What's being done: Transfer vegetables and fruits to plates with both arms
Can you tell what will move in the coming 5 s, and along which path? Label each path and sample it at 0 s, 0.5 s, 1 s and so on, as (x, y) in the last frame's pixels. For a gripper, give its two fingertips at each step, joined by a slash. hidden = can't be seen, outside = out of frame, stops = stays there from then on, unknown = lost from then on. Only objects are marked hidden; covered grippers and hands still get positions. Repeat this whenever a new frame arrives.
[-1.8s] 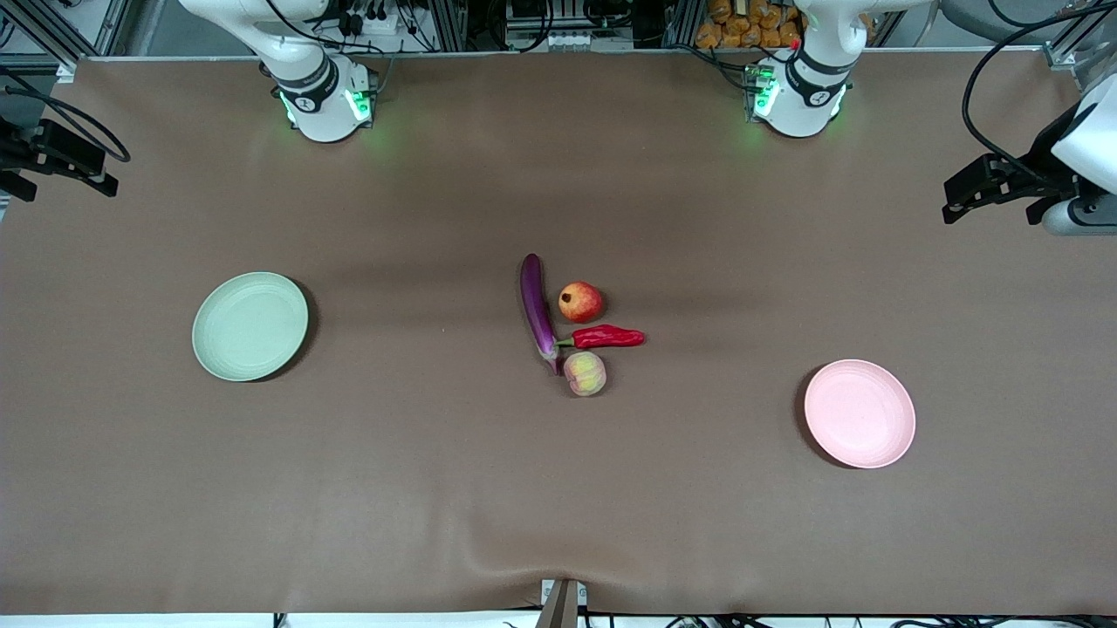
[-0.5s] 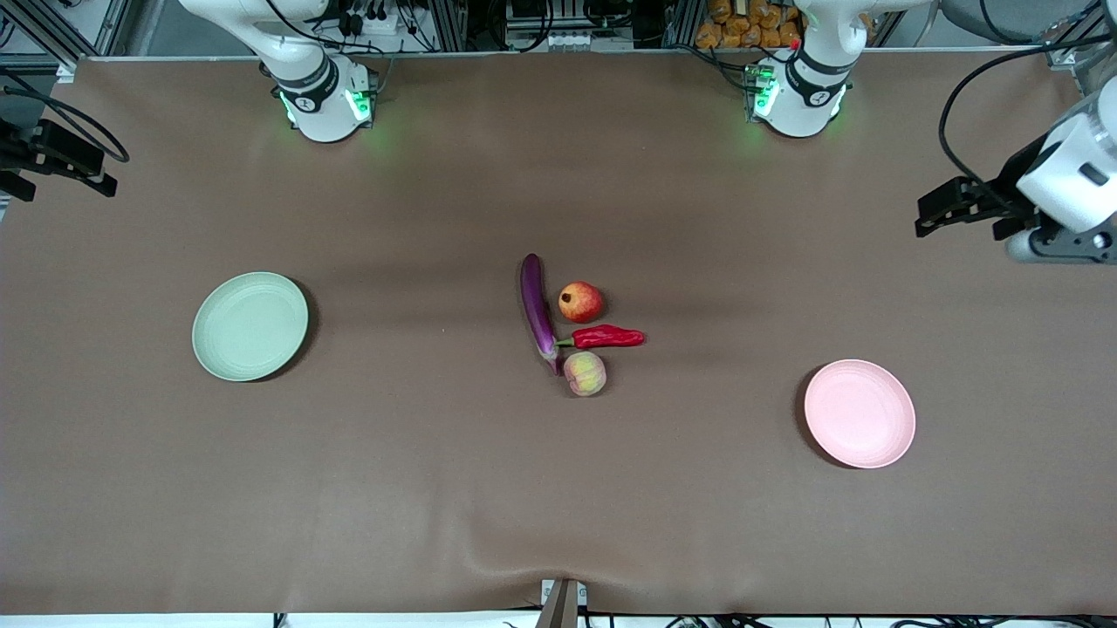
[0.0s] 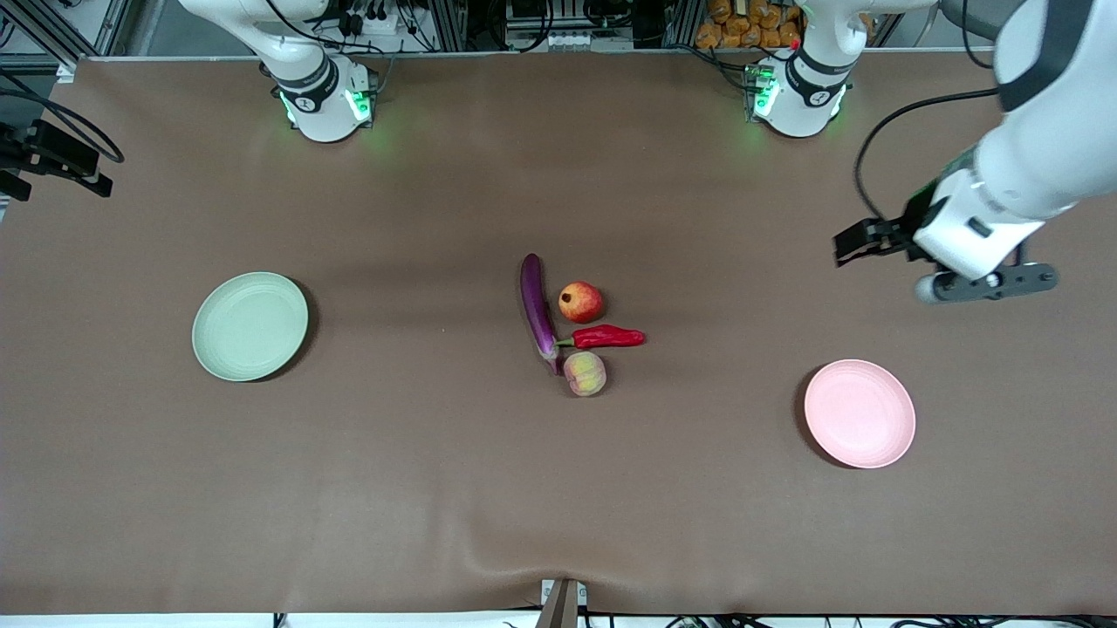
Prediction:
red pomegranate: (579, 302) (579, 302) (579, 302) (579, 302) (579, 302) (579, 302) (579, 302) (579, 302) (579, 302) (579, 300) (580, 274)
robot's left gripper: (839, 262)/(904, 255) (702, 302)/(760, 287) (614, 333)/(663, 310) (584, 360)/(620, 328) (586, 365)/(607, 323) (607, 360)/(625, 318) (621, 349)/(635, 308) (630, 355)/(642, 314) (621, 356)/(635, 316) (622, 351)/(629, 330) (638, 343)/(642, 331)

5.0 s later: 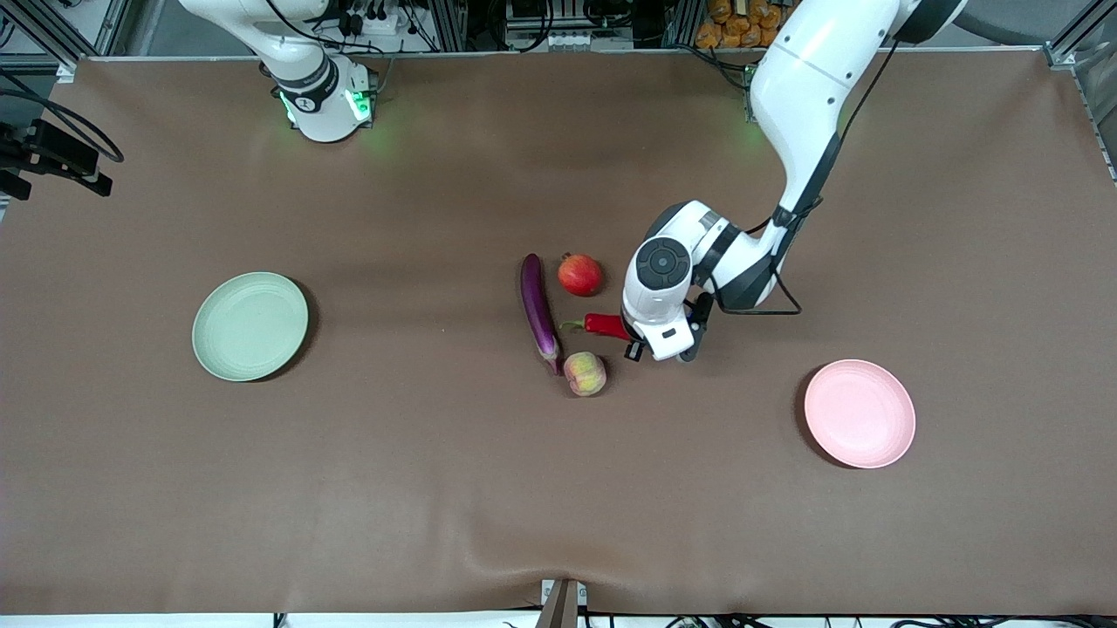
red chili pepper: (613, 326) (647, 325) (737, 325) (830, 329) (878, 346) (881, 387) (874, 421) (865, 423) (852, 414) (841, 410) (840, 410)
yellow-pink peach: (585, 373) (585, 373) (585, 373) (585, 373) (585, 373) (585, 373) (585, 373) (585, 373) (585, 373) (574, 376) (463, 360)
robot's left gripper: (636, 344)/(641, 332) (678, 343)/(683, 329) (755, 348)/(764, 334) (852, 369)/(866, 358) (878, 387)/(896, 385) (878, 426)/(895, 429) (861, 457)/(877, 460) (856, 457)/(872, 460) (839, 442)/(855, 446) (824, 435)/(854, 440) (823, 447)/(876, 455)
robot's right gripper: (33, 193)/(108, 189) (46, 206)/(119, 203) (97, 247)/(162, 243) (209, 297)/(268, 308) (390, 329)/(429, 366) (502, 348)/(523, 394) (554, 356)/(572, 399) (573, 349)/(591, 389) (575, 354)/(591, 393) (570, 360)/(584, 394) (485, 362)/(502, 404)

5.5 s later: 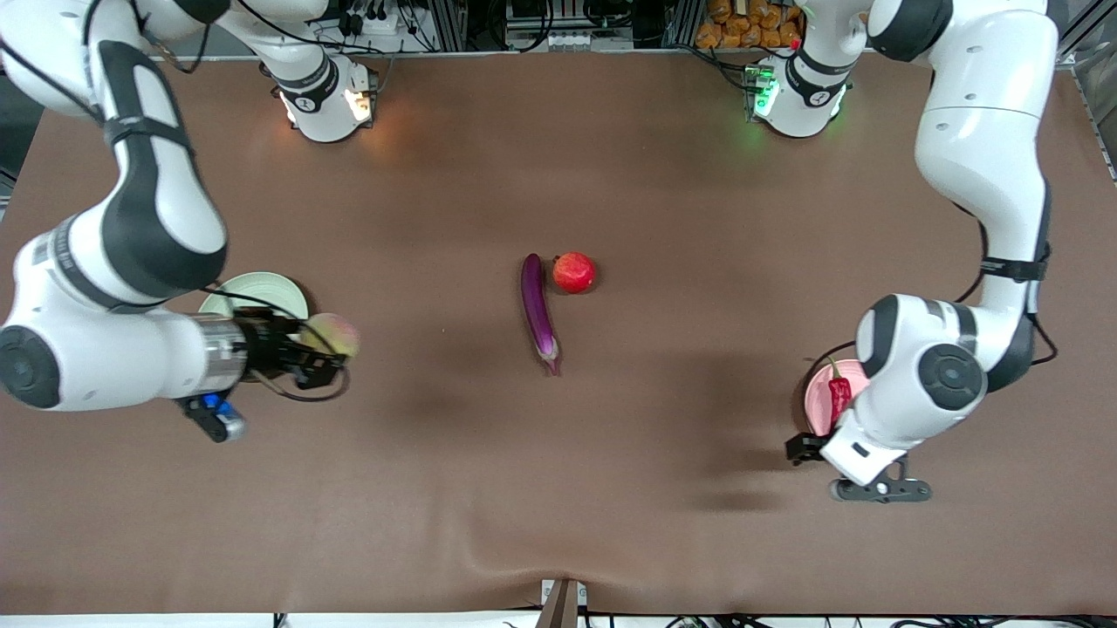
purple eggplant: (538, 310) (538, 310) (538, 310) (538, 310) (538, 310) (538, 310) (536, 306) (541, 303) (629, 315) (768, 349) (851, 363)
yellow-pink peach: (330, 338) (254, 325) (233, 318) (241, 312) stops
robot's left gripper: (796, 461)/(848, 462) (687, 430)/(739, 423) (583, 346)/(633, 335) (535, 299)/(582, 288) (529, 330)/(573, 318) (516, 335)/(558, 321) (525, 330)/(546, 323) (529, 322)/(545, 315) (627, 340)/(644, 328) (765, 385)/(784, 375) (847, 374)/(867, 367)
robot's right gripper: (309, 328)/(345, 359) (225, 326)/(264, 337) (212, 321)/(248, 326) (222, 308)/(255, 312) (218, 305)/(255, 309) (224, 306)/(262, 324) (202, 269)/(247, 288) (191, 226)/(241, 243) (294, 228)/(344, 254) (437, 240)/(476, 278) (523, 253)/(553, 294)

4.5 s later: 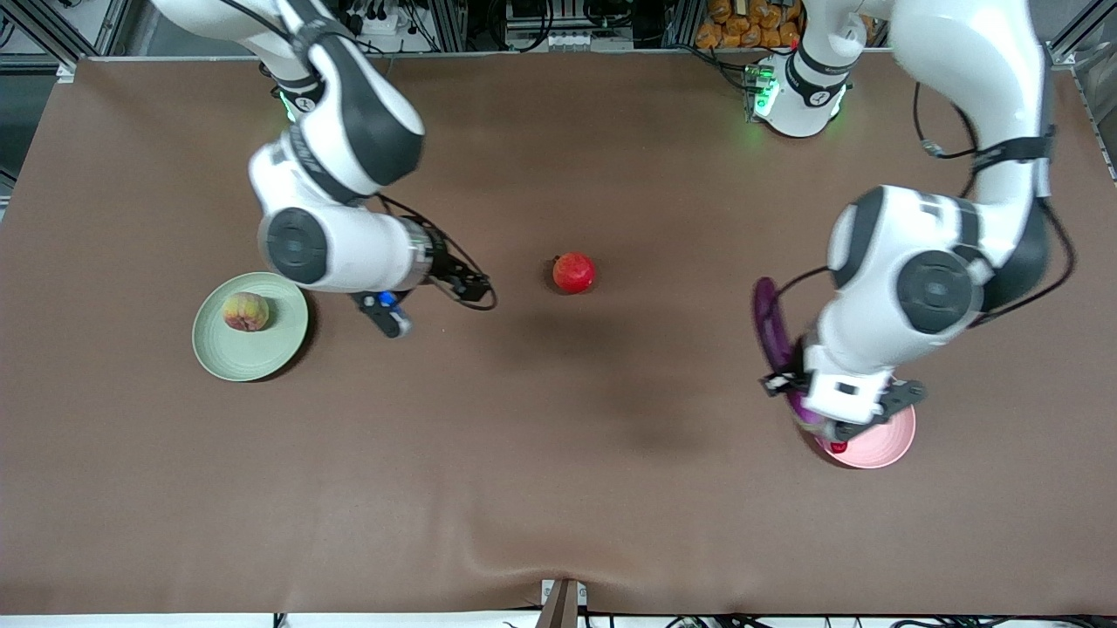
purple eggplant: (780, 352) (858, 364) (912, 379) (904, 398) (893, 413) (884, 413) (869, 412) stops
red pomegranate: (572, 272) (572, 272) (572, 272) (572, 273) (569, 276) (491, 287) (322, 318) (235, 337) (234, 345) (240, 345) (258, 347)
robot's left gripper: (775, 386)/(793, 376) (852, 374)/(872, 368) (917, 410)/(937, 406) (893, 437)/(912, 434) (881, 432)/(900, 429) (871, 431)/(889, 429) (855, 431)/(896, 426) (858, 439)/(908, 433) (881, 453)/(935, 446) (905, 410)/(965, 403) (929, 284)/(995, 281)
robot's right gripper: (444, 240)/(483, 278) (529, 252)/(559, 292) (551, 261)/(578, 298) (563, 252)/(588, 288) (559, 257)/(583, 287) (490, 270)/(520, 302) (291, 311)/(335, 330) (214, 334)/(258, 340) (212, 341)/(253, 344) (215, 342)/(258, 344) (204, 361)/(252, 363)

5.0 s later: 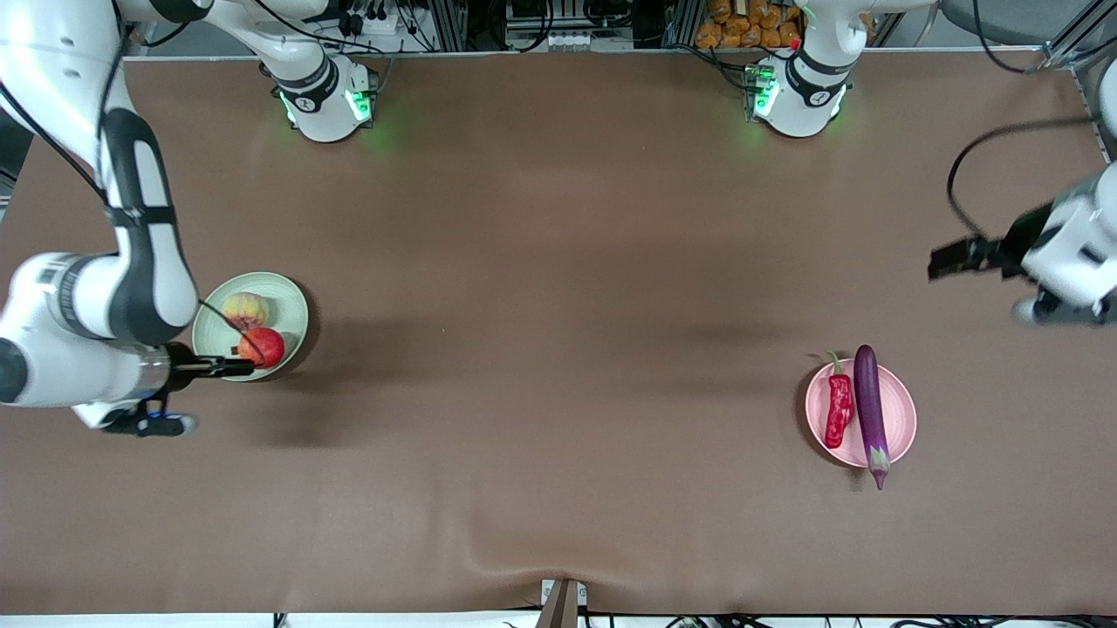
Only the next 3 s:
robot's left gripper: (932, 272)/(999, 270) (948, 202)/(1018, 202) (953, 181)/(1029, 183) (952, 194)/(1026, 194) (951, 207)/(1024, 206) (937, 195)/(1011, 196) (942, 195)/(1016, 196)
robot's right gripper: (199, 366)/(248, 368) (99, 354)/(163, 352) outside/(67, 222) (18, 211)/(96, 207) (29, 195)/(106, 191) (29, 196)/(109, 193) (48, 198)/(129, 192)

